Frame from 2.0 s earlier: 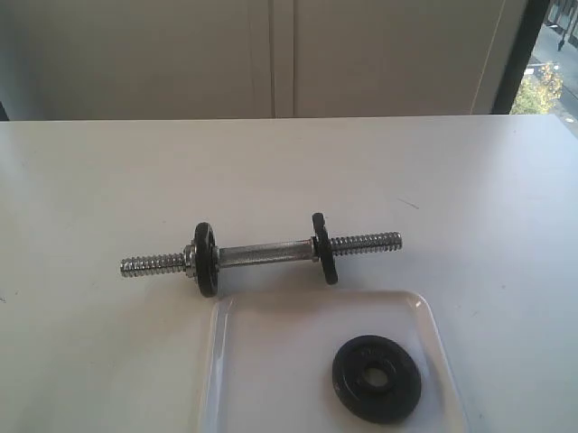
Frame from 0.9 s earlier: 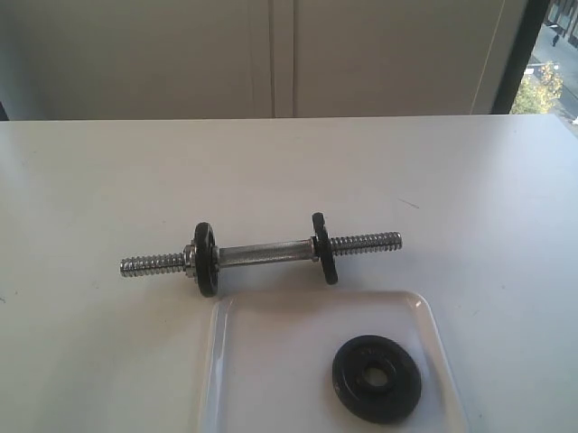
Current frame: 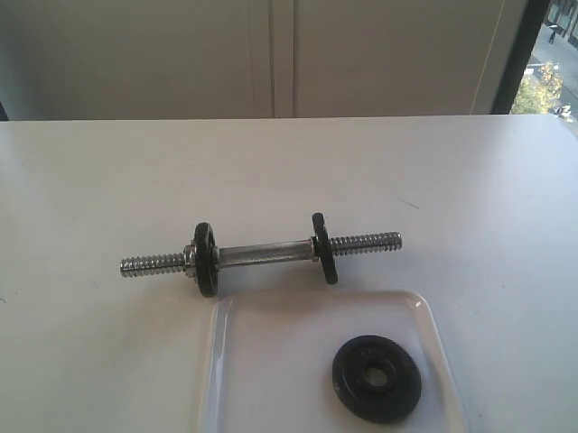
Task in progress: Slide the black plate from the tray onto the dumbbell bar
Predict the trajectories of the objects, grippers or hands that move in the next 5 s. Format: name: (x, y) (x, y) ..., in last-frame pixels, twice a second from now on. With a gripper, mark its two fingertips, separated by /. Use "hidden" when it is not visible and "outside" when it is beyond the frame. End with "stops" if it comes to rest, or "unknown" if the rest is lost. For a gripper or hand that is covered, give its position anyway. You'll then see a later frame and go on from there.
robot's left gripper: outside outside outside (113, 150)/(116, 151) (90, 217)/(91, 219) (256, 233)/(257, 235) (273, 229)/(281, 274) (276, 239)/(285, 285) (277, 239)/(287, 284) (280, 254)/(286, 278) (281, 252)/(286, 275)

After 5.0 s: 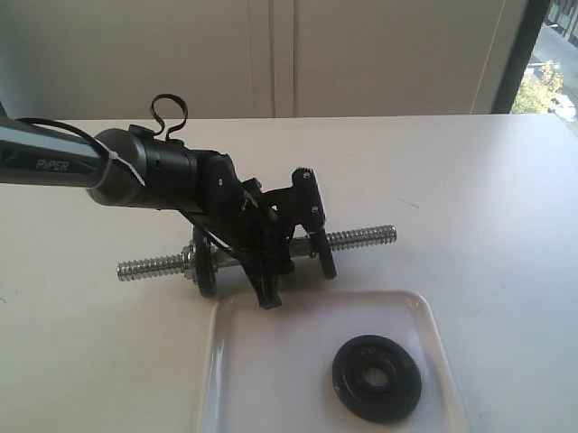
black weight plate: (377, 379) (377, 379) (377, 379) (377, 379) (378, 378) (380, 377) (383, 374) (412, 301) (416, 250) (421, 199) (419, 206)
robot's right gripper: outside (448, 301)/(448, 301) (356, 337)/(383, 319) (338, 379)/(407, 329) (350, 409)/(417, 360) (359, 426)/(423, 369) (363, 421)/(424, 371) (377, 317)/(448, 288) (394, 225)/(459, 231) (401, 186)/(429, 216) (401, 217)/(426, 246)

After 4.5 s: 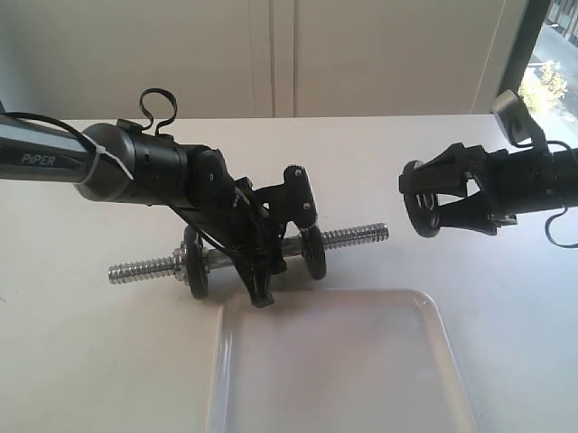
black weight plate: (421, 199) (419, 206) (416, 213) (416, 216) (415, 219) (416, 214) (419, 198) (398, 197) (396, 188) (392, 198) (386, 206)
chrome dumbbell bar with plates: (250, 253) (250, 253) (250, 253) (252, 248) (253, 242) (253, 240) (250, 245) stops
robot's left gripper: (273, 252)/(279, 275) (273, 252)/(279, 274) (273, 253)/(279, 275) (273, 253)/(278, 276) (272, 256)/(278, 278) (268, 235)/(273, 258) (265, 241)/(270, 264) stops
robot's right gripper: (401, 186)/(429, 216) (401, 217)/(426, 246) (400, 196)/(422, 231) (399, 205)/(420, 241) (399, 204)/(420, 242) (400, 202)/(420, 241) (403, 178)/(425, 220) (379, 176)/(405, 212) (371, 172)/(398, 207) (368, 183)/(396, 217) (366, 191)/(394, 225)

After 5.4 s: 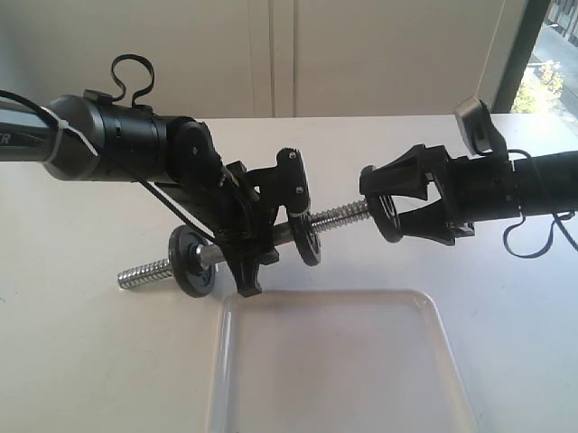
black weight plate: (382, 204) (337, 220) (324, 222) (314, 224) (311, 228) (315, 238) stops
chrome dumbbell bar with plates: (250, 244) (252, 244) (245, 243) (240, 242) (241, 244) (243, 252) stops
robot's left gripper: (266, 238)/(271, 262) (267, 237)/(272, 261) (265, 238)/(269, 261) (260, 238)/(264, 262) (264, 233)/(269, 256) (265, 245)/(270, 267) (265, 247)/(270, 269) (266, 253)/(271, 276) (269, 238)/(278, 271) (266, 251)/(276, 291) (267, 237)/(277, 277)
robot's right gripper: (360, 188)/(387, 224) (317, 203)/(344, 239) (298, 208)/(327, 243) (290, 208)/(320, 243) (300, 228)/(328, 260) (318, 239)/(342, 266) (331, 256)/(332, 258) (330, 240)/(330, 240) (331, 229)/(331, 229) stops

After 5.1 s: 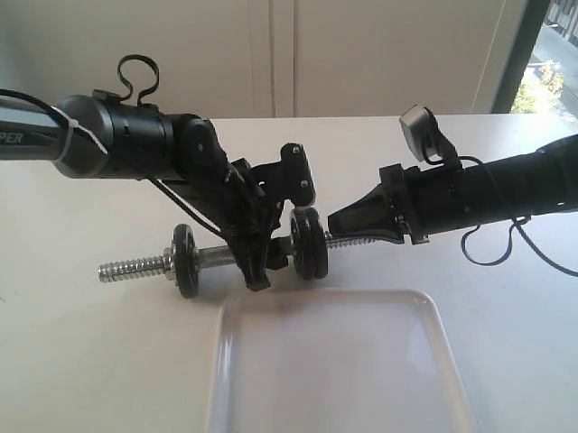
robot's left gripper: (268, 232)/(278, 272) (215, 206)/(231, 244) (30, 158)/(34, 161) outside outside outside outside outside outside outside outside
robot's right gripper: (331, 227)/(331, 227) (335, 175)/(335, 175) (461, 138)/(461, 138) (544, 96)/(544, 96) stops

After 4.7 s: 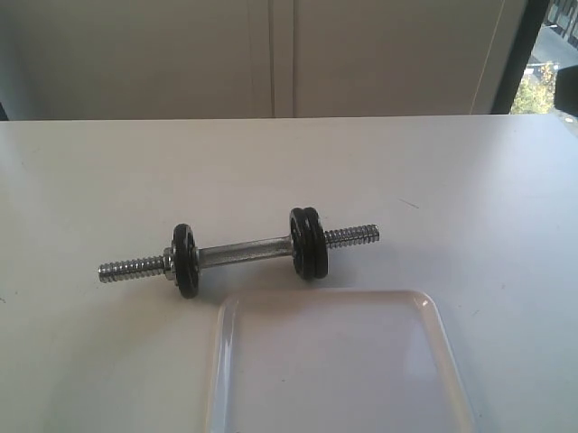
robot's right gripper: (546, 94)/(546, 94) (546, 94)/(546, 94) (546, 94)/(546, 94) (546, 94)/(546, 94) (546, 94)/(546, 94) outside outside outside outside outside outside

